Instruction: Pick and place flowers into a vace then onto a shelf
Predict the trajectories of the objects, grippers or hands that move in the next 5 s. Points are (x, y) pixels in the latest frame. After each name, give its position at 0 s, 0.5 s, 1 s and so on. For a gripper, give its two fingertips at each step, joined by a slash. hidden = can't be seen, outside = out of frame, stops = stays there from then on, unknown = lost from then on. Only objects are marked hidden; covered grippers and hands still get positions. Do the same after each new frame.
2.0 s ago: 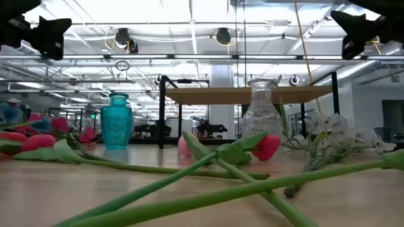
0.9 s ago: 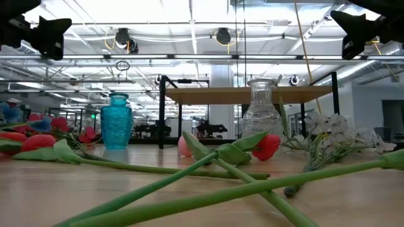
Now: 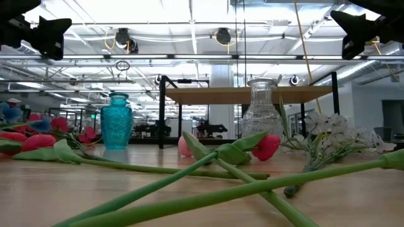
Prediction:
clear glass vase: (262, 117) (262, 117) (262, 117) (262, 117) (262, 117) (262, 117) (262, 117) (262, 117) (264, 117) (256, 93) (255, 68)
left gripper: (71, 22)/(42, 1) (76, 23)/(50, 2) (78, 18)/(53, 0) (78, 2)/(52, 1) (85, 32)/(83, 9) outside outside outside outside outside outside
right gripper: (331, 13)/(347, 0) (330, 15)/(346, 0) (323, 18)/(332, 1) (321, 26)/(328, 7) (320, 25)/(328, 6) outside outside (266, 54)/(271, 52) (263, 85)/(268, 83) (258, 66)/(263, 64) (260, 42)/(264, 41)

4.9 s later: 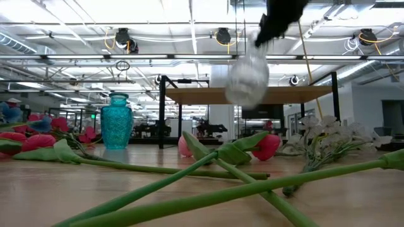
clear glass vase: (249, 73) (273, 55) (289, 62) stops
teal glass vase: (117, 122) (117, 122) (117, 122) (117, 122) (117, 122) (117, 122) (117, 122) (117, 122) (118, 119) (139, 73) (177, 44)
left gripper: outside outside outside outside (124, 16)/(128, 6) (121, 52)/(126, 46) (118, 88)/(124, 86) (120, 99)/(125, 99) (120, 101)/(124, 101) (136, 53)/(140, 52) (170, 24)/(174, 23)
right gripper: (255, 46)/(259, 45) (274, 32)/(278, 31) (285, 44)/(288, 44) (284, 52)/(288, 52) (287, 50)/(291, 49) (279, 29)/(283, 27) (271, 7)/(275, 5) outside outside outside outside

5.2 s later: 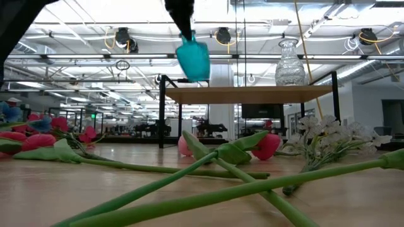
teal glass vase: (193, 58) (196, 66) (196, 68) stops
pink tulip with olive stem: (123, 164) (123, 164) (123, 164) (123, 164) (123, 164) (123, 164) (123, 164) (123, 164) (123, 164) (127, 164) (136, 166)
orange tulip: (6, 144) (6, 144) (6, 144) (6, 144) (6, 144) (6, 144) (6, 144) (6, 144) (6, 144) (10, 144) (18, 144)
left gripper: (188, 41)/(191, 40) (191, 50)/(194, 49) (192, 51)/(195, 49) (197, 48)/(200, 46) (203, 33)/(206, 31) outside (18, 55)/(42, 58) (13, 77)/(31, 79) (5, 114)/(12, 114) (0, 136)/(0, 136) outside

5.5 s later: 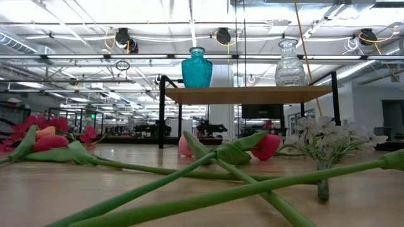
blue flower bunch: hidden hidden (198, 14) (198, 23) (199, 35) (197, 33) stops
white flower bunch: (328, 149) (328, 149) (328, 149) (328, 149) (328, 149) (328, 149) (328, 149) (330, 150) (334, 153) (329, 104) (316, 25)
deep pink tulip with dark green stem: (194, 166) (194, 166) (194, 166) (194, 166) (194, 166) (194, 166) (194, 166) (194, 166) (194, 166) (184, 165) (174, 164)
right gripper: outside outside outside outside outside (297, 8)/(306, 10) (314, 106)/(326, 119) (323, 132)/(338, 140) (317, 140)/(328, 144) (297, 84)/(302, 86) (278, 0)/(283, 2)

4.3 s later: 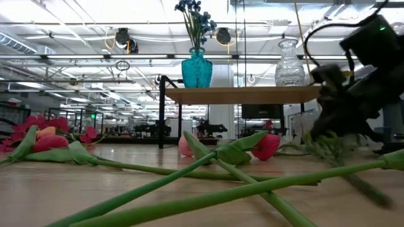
white flower bunch: (336, 155) (319, 28) (311, 20) (303, 11) (295, 3) (296, 8) (297, 14) (296, 15) (294, 16) (293, 19) (291, 21)
deep pink tulip with dark green stem: (194, 166) (170, 164) (179, 164) (187, 165) (196, 165) stops
tulip with long light green stem: (262, 186) hidden hidden hidden (355, 195) stops
right gripper: (309, 141)/(314, 143) (278, 0)/(283, 2) outside outside outside outside outside outside outside outside outside

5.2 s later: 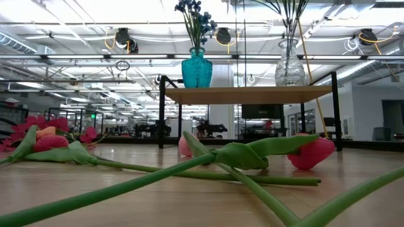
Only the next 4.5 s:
magenta flower bunch: (57, 135) (57, 135) (57, 135) (57, 135) (57, 135) (61, 135) (71, 135) (92, 115) (153, 16) hidden
pink tulip with olive stem: (145, 167) (145, 167) (145, 167) (145, 167) (145, 167) (146, 169) (146, 172) (147, 175) stops
left gripper: outside outside outside outside outside (80, 62)/(104, 63) (81, 103)/(94, 103) (81, 136)/(86, 135) outside outside

